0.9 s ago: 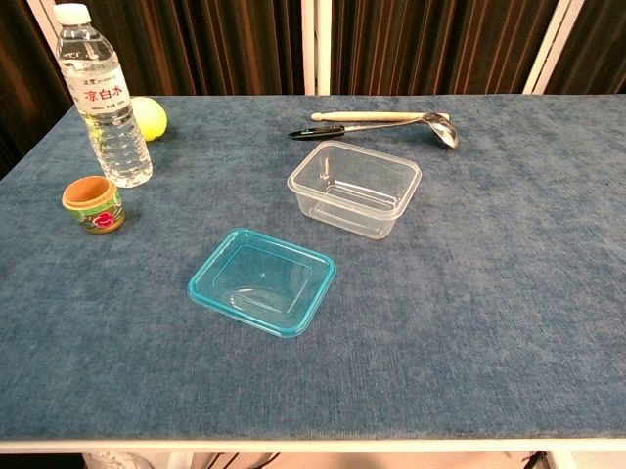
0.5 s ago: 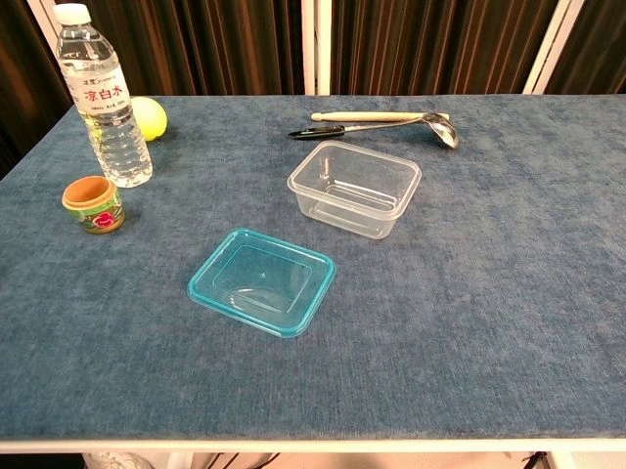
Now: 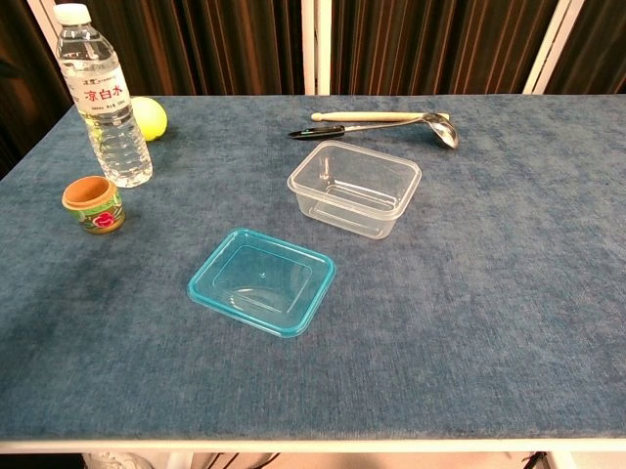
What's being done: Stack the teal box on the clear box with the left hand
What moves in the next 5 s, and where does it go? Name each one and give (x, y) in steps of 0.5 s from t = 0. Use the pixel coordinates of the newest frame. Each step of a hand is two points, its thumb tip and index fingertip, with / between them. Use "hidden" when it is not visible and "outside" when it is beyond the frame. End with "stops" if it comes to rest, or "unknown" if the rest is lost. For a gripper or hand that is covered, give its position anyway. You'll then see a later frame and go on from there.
teal plastic lid: (262, 281) (262, 281) (262, 281) (262, 281) (260, 284) (254, 247) (287, 181) (342, 159) (353, 170) (355, 171) (358, 174)
left robot hand: outside (129, 263)/(222, 164) (207, 315)/(298, 223) (207, 321)/(291, 234) (210, 324)/(289, 241) (202, 286)/(281, 202) (229, 218)/(312, 138) (291, 190)/(366, 125) (311, 197)/(377, 140) (317, 196)/(376, 141) (319, 197)/(380, 141)

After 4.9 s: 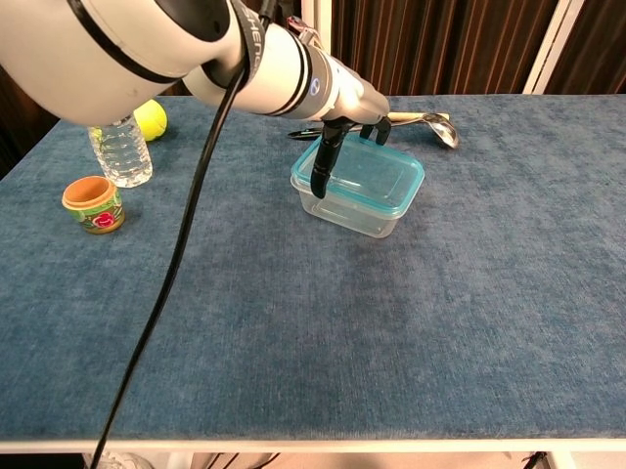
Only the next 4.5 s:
teal plastic lid: (359, 173) (353, 176) (353, 175) (351, 174) (351, 179) (350, 184) stops
left robot hand: (321, 196)/(380, 143) (314, 200)/(380, 137) (310, 211)/(365, 149) (305, 221)/(351, 159) (303, 228)/(349, 164) (281, 260)/(339, 190) (284, 263)/(349, 193) (304, 273)/(373, 204) (314, 282)/(383, 213) (303, 259)/(369, 184)

